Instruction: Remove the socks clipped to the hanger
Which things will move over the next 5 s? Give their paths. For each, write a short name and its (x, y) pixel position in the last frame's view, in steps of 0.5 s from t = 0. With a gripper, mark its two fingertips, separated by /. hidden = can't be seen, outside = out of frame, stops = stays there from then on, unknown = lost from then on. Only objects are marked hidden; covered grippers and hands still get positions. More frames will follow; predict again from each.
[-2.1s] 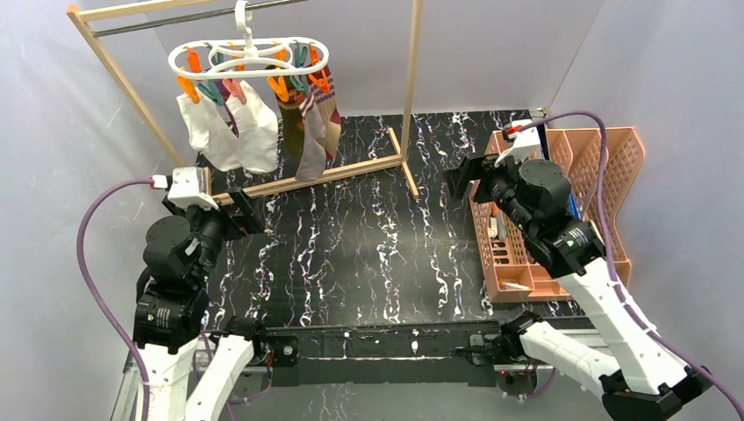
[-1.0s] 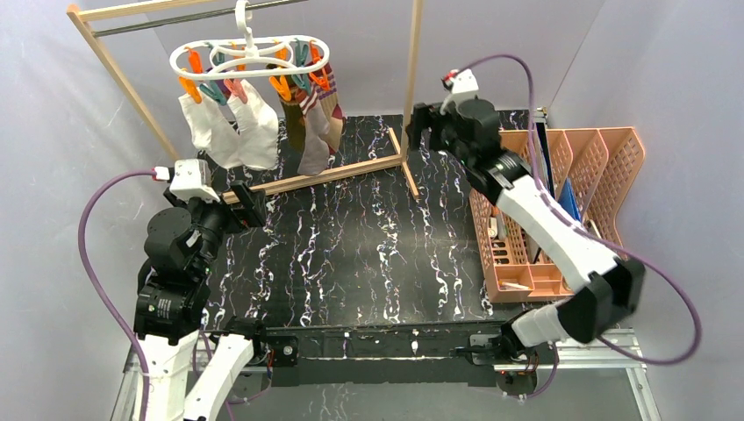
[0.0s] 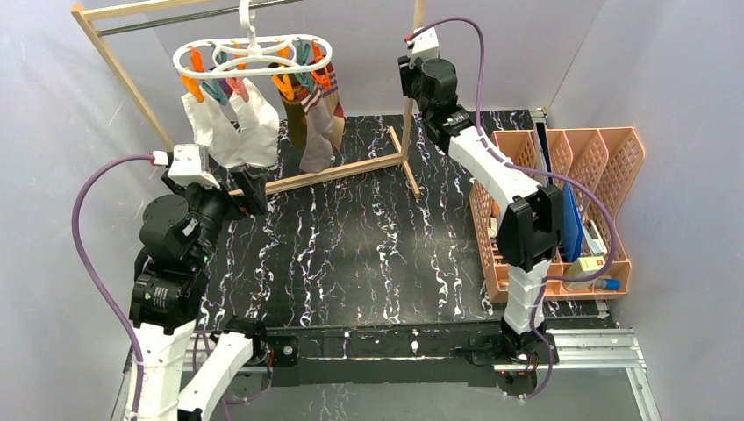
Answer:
wooden drying rack: (251, 117) (263, 116) (272, 114) stops
white oval clip hanger: (253, 55) (263, 51) (277, 48) stops
white sock: (258, 124) (269, 120) (283, 114) (273, 114) (283, 111) (281, 109) (275, 111) (271, 113) (266, 115) (269, 114) (268, 103)
white sock: (213, 130) (223, 125) (239, 123) (228, 119) (237, 119) (233, 116) (229, 112) stops
purple and orange striped sock: (231, 107) (242, 103) (256, 98) (248, 102) (255, 99) stops
grey sock with red stripes: (317, 131) (328, 128) (343, 123) (331, 130) (341, 123) (334, 128) (327, 131) stops
olive striped sock: (296, 115) (303, 113) (318, 104) (306, 110) (318, 105) (314, 108) (313, 111) (319, 109) stops
tan and maroon striped sock: (331, 108) (339, 105) (352, 96) (342, 107) (352, 99) (349, 105) (349, 111) stops
robot's left gripper: (221, 175)/(264, 173) (226, 175)/(267, 172) (256, 158)/(292, 158) (264, 147)/(296, 147) (271, 142)/(296, 142) (281, 138)/(289, 138) (281, 139)/(281, 139) (285, 156)/(286, 156) (281, 166)/(289, 166) (264, 154)/(291, 152) (262, 132)/(289, 128)
robot's right gripper: (406, 70)/(421, 66) (414, 57)/(427, 54) (420, 57)/(433, 54) (421, 62)/(434, 60) (421, 67)/(434, 64) (423, 72)/(435, 69) (428, 87)/(463, 81) (406, 128)/(441, 121) (332, 167)/(361, 146) stops

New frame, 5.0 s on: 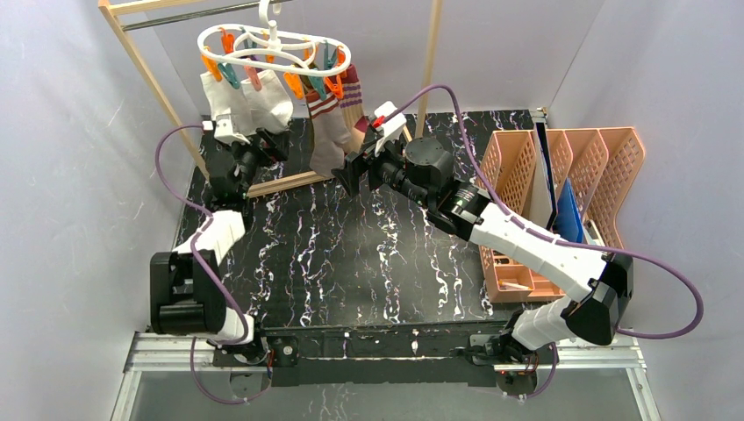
white sock: (269, 104) (267, 101) (265, 108) (267, 123) (269, 133) (270, 135) (271, 136) (271, 136) (270, 137) (273, 137) (280, 142)
white sock: (228, 107) (229, 102) (227, 106) (232, 119) (237, 129) (238, 128) (238, 125) (238, 126) (240, 132) (245, 136) (251, 138)
purple and orange striped sock: (253, 94) (255, 92) (253, 93) (262, 96) (256, 101) (255, 101) (258, 99) (256, 100) (252, 103) (251, 107) (251, 110)
grey sock with red stripes: (328, 135) (323, 135) (325, 135) (338, 126) (339, 120) (338, 120) (338, 123) (339, 121) (341, 116) stops
olive striped sock: (324, 109) (322, 109) (323, 109) (318, 104) (307, 99) (307, 98) (312, 99) (311, 98) (308, 95) (304, 95) (301, 96)
tan and maroon striped sock: (353, 113) (351, 115) (351, 115) (354, 103) (348, 94) (348, 94) (351, 94) (347, 93) (338, 89) (332, 89) (329, 90)
robot's left gripper: (261, 134)/(289, 131) (276, 125)/(279, 124) (277, 137)/(278, 137) (277, 163)/(278, 162) (278, 165)/(279, 165) (279, 167)/(280, 167) (285, 168)/(286, 168) (285, 169)/(286, 169) (288, 171)/(289, 171) (298, 174)/(299, 174) (302, 179)/(303, 179)
robot's right gripper: (331, 169)/(359, 148) (332, 172)/(361, 150) (331, 175)/(360, 153) (284, 194)/(307, 166) (261, 139)/(284, 117) (272, 108)/(290, 96) (244, 120)/(263, 107) (238, 115)/(262, 104) (254, 109)/(280, 101) (256, 100)/(284, 93) (269, 108)/(295, 100)

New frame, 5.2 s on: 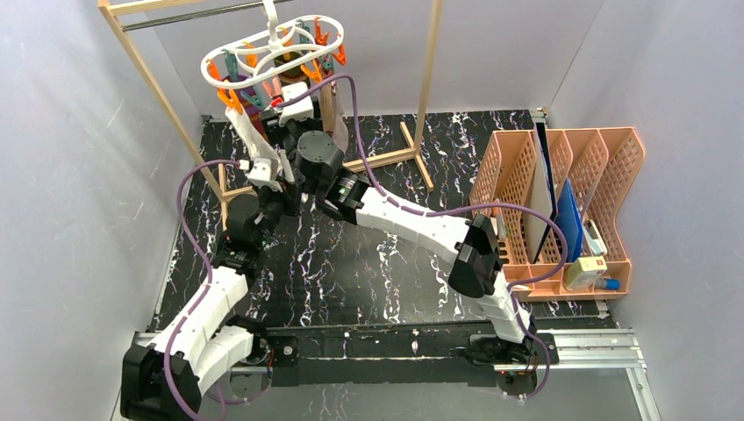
white sock: (282, 144) (289, 149) (295, 153) (297, 154) stops
robot's left gripper: (302, 181)/(303, 181) (312, 188)/(313, 188) (316, 191)/(317, 191) (315, 191)/(316, 191) (313, 194)/(315, 194) stops
robot's right gripper: (269, 108)/(296, 101) (266, 104)/(295, 96) (268, 95)/(298, 87) (297, 107)/(324, 92) (290, 118)/(309, 105) (260, 121)/(286, 106) (271, 103)/(301, 92) (269, 99)/(297, 88) (265, 94)/(293, 85) (265, 93)/(293, 83) (266, 83)/(297, 74)

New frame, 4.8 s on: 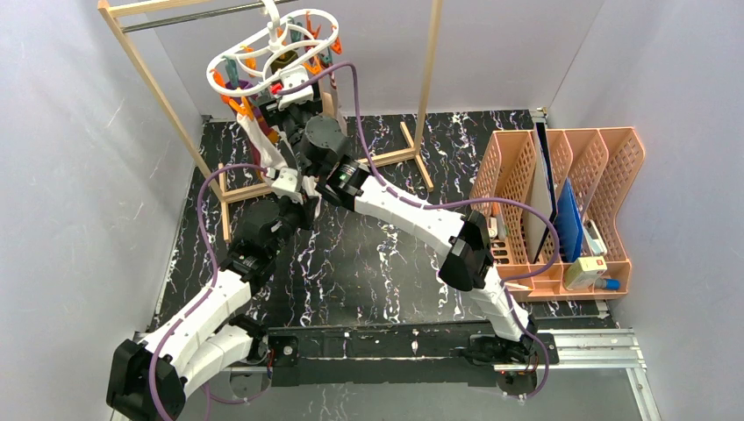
white sock: (296, 157) (302, 166) (328, 210) (335, 234) stops
white sock: (262, 145) (264, 146) (268, 145) (255, 147) (258, 137) (242, 138) (239, 132) (238, 125) (222, 105) (231, 95) (221, 104)
purple and orange striped sock: (253, 126) (257, 127) (261, 125) (257, 117) (258, 108) (253, 115) (255, 110) (257, 106) (260, 98) (275, 90) (266, 101)
grey sock with red stripes: (332, 105) (333, 102) (337, 101) (335, 106) (342, 110) (341, 119) (335, 125) (328, 132) (323, 144) stops
olive striped sock: (294, 94) (296, 94) (299, 94) (299, 102) (306, 102) (306, 107) (307, 110) (309, 113) (314, 115) stops
tan and maroon striped sock: (324, 86) (322, 85) (326, 85) (328, 92) (333, 96) (334, 100) (337, 105) (341, 111) (345, 122) stops
robot's left gripper: (317, 197)/(319, 197) (318, 199)/(320, 200) (317, 203)/(323, 205) (296, 205)/(330, 213) (305, 195)/(337, 204) (330, 153)/(361, 161) (346, 146)/(347, 146) (329, 166)/(330, 166) (331, 186)/(332, 186) stops
robot's right gripper: (265, 87)/(293, 78) (277, 79)/(289, 75) (271, 89)/(296, 80) (287, 128)/(322, 109) (366, 138)/(406, 126) (384, 149)/(423, 138) (383, 154)/(421, 143) (331, 155)/(368, 138) (303, 106)/(343, 90) (286, 112)/(324, 96) (281, 113)/(316, 102)

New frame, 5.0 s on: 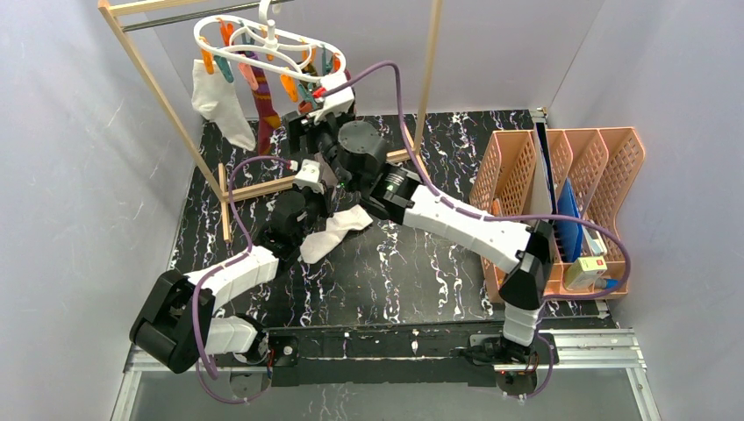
white sock: (220, 105) (232, 98) (225, 101) (230, 101) (228, 104) (224, 102) (228, 101) (226, 100) (235, 105) stops
purple and orange striped sock: (265, 101) (272, 93) (266, 98) (271, 94) (268, 98) (269, 94) (269, 95) (269, 93) (272, 95) (278, 91) (275, 98)
tan and maroon striped sock: (346, 122) (350, 120) (349, 118) (351, 117) (350, 117) (347, 117) (350, 116) (348, 115) (354, 110) stops
robot's right gripper: (282, 117)/(317, 103) (286, 101)/(320, 93) (285, 98)/(317, 92) (290, 94)/(321, 89) (300, 86)/(330, 82) (295, 92)/(325, 88) (298, 85)/(327, 82) (303, 87)/(328, 83) (309, 88)/(320, 86) (312, 88)/(317, 88) (298, 89)/(333, 83)

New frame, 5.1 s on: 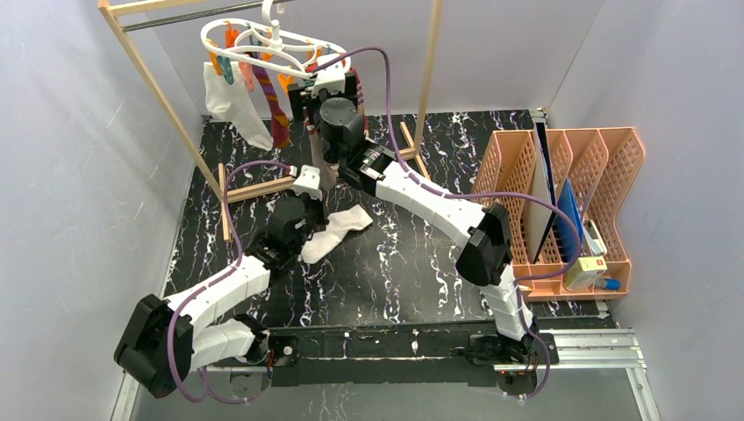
white sock: (235, 105) (229, 101) (229, 102) (229, 99) (226, 97) (231, 99) (225, 97) (223, 92) (224, 88) (230, 85) (236, 81)
grey sock with red stripes: (322, 148) (321, 144) (321, 144) (320, 143) (317, 142) (310, 140) (309, 141) (307, 142) (307, 143) (311, 144) (314, 144)
tan and maroon striped sock: (353, 114) (350, 120) (348, 122) (345, 122) (346, 122) (345, 125) (347, 126) (348, 127) (346, 128) (340, 129) (334, 129)
robot's left gripper: (325, 191)/(326, 192) (327, 192)/(328, 193) (332, 194)/(333, 195) (333, 194)/(334, 194) (331, 197)/(332, 197) (317, 201)/(318, 201) stops
robot's right gripper: (298, 89)/(334, 83) (294, 99)/(330, 85) (299, 97)/(333, 82) (318, 111)/(342, 96) (309, 136)/(315, 124) (321, 118)/(321, 110) (320, 105)/(318, 101) (315, 92)/(311, 86) (309, 96)/(304, 91) (311, 108)/(307, 102) (318, 109)/(316, 99)

